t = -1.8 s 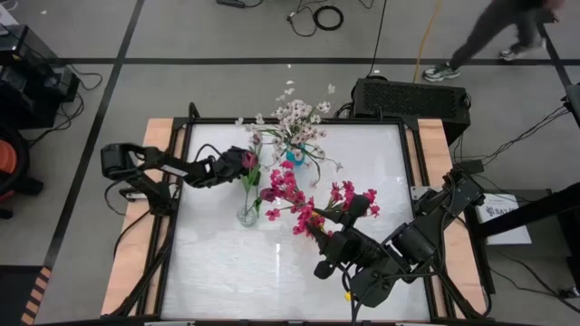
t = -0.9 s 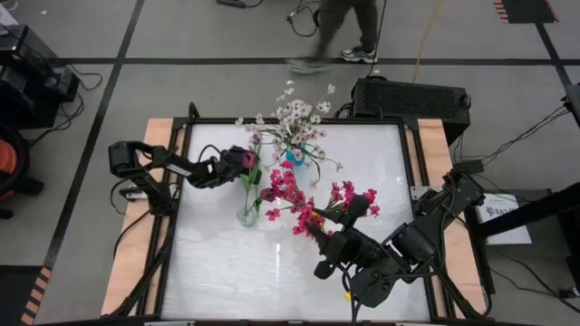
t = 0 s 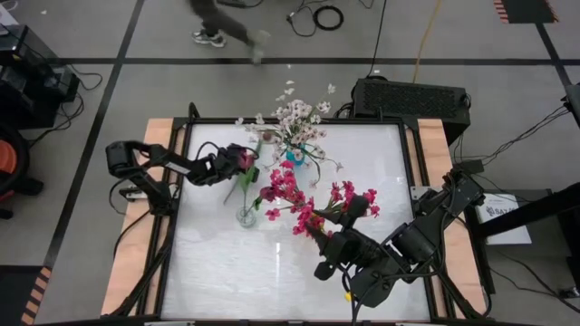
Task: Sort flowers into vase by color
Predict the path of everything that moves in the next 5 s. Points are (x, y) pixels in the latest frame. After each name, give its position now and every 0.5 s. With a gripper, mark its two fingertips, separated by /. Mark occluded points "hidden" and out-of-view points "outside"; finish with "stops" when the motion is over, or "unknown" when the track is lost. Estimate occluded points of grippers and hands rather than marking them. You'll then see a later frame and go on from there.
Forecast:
dark pink tulip: (249, 164) (237, 154) (221, 134) (181, 120) (178, 137) (185, 164) (202, 193) (207, 198) (213, 200) (220, 207) (221, 204)
robot's left gripper: (251, 159)/(252, 159) (241, 149)/(241, 149) (221, 135)/(221, 135) (188, 128)/(188, 128) (171, 151)/(171, 151) (194, 175)/(194, 175) (212, 205)/(212, 205) (215, 209)/(215, 209) (222, 207)/(218, 214) (232, 205)/(228, 215) (241, 206)/(239, 216)
robot's right gripper: (305, 222)/(311, 209) (307, 227)/(313, 214) (311, 239)/(317, 226) (294, 254)/(297, 240) (221, 236)/(222, 219) (216, 222)/(219, 201) (216, 228)/(217, 208) (216, 226)/(216, 219) (224, 218)/(224, 218) (242, 217)/(242, 217) (243, 217)/(243, 217)

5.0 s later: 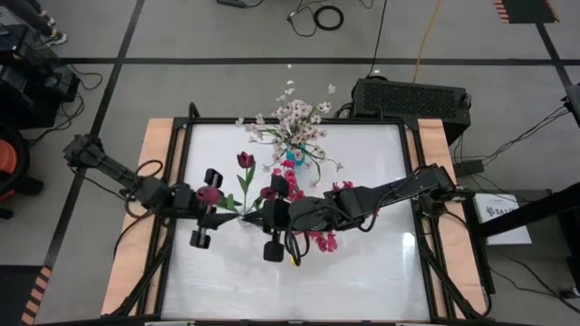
dark pink tulip: (221, 204) (257, 214) (258, 215) (255, 212) (254, 212) (253, 211) (237, 215) (216, 227) (212, 221) (210, 216) (206, 221)
robot's left gripper: (241, 206)/(239, 216) (251, 211)/(251, 221) (249, 213)/(249, 224) (252, 209)/(252, 231) (254, 204)/(255, 223) (254, 219)/(254, 221) (244, 223)/(244, 223) (233, 236)/(233, 236) (237, 231)/(237, 236) (240, 221)/(239, 233) (238, 227)/(238, 228)
robot's right gripper: (243, 217)/(243, 217) (244, 222)/(244, 222) (246, 225)/(246, 225) (246, 223)/(246, 223) (247, 222)/(247, 222) (247, 222)/(247, 222) (248, 235)/(250, 223) (239, 243)/(240, 224) (244, 233)/(244, 233) (252, 232)/(252, 232) (254, 235)/(254, 233)

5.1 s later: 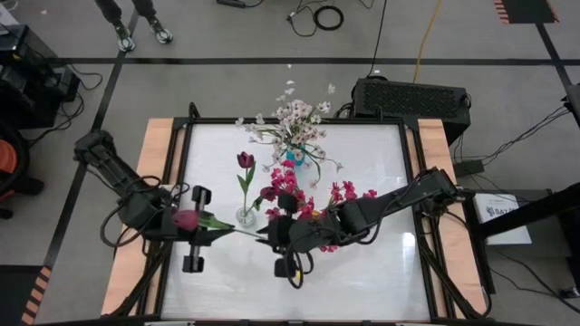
dark pink tulip: (206, 223) (207, 212) (211, 207) (215, 202) (218, 198) (216, 203) stops
robot's left gripper: (235, 230)/(235, 231) (224, 215)/(224, 216) (224, 198)/(224, 199) (227, 198)/(227, 198) (230, 200)/(230, 201) (231, 200)/(234, 210) (226, 201)/(231, 219) (214, 206)/(217, 226) (214, 212)/(214, 225) (212, 193)/(212, 193) (216, 190)/(216, 190)
robot's right gripper: (256, 239)/(257, 233) (295, 255)/(296, 236) (304, 260)/(306, 242) (302, 257)/(304, 240) (302, 257)/(304, 240) (303, 257)/(304, 240) (304, 257)/(305, 240) (308, 258)/(309, 242) (325, 261)/(325, 255) (344, 250)/(344, 250) (360, 238)/(360, 238)

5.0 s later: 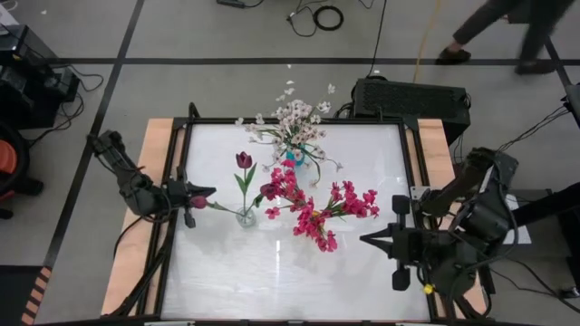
robot's left gripper: (216, 190)/(216, 190) (223, 196)/(223, 196) (227, 196)/(227, 196) (230, 195)/(230, 195) (231, 193)/(231, 193) (232, 192)/(232, 192) (232, 193)/(232, 193) (228, 191)/(228, 191) (228, 186)/(228, 186) stops
robot's right gripper: (360, 238)/(360, 238) (357, 255)/(357, 255) (361, 250)/(361, 250) (364, 243)/(364, 243) (358, 231)/(358, 231) (353, 215)/(353, 215) (354, 206)/(354, 206) (361, 204)/(361, 204) (365, 203)/(365, 203) stops

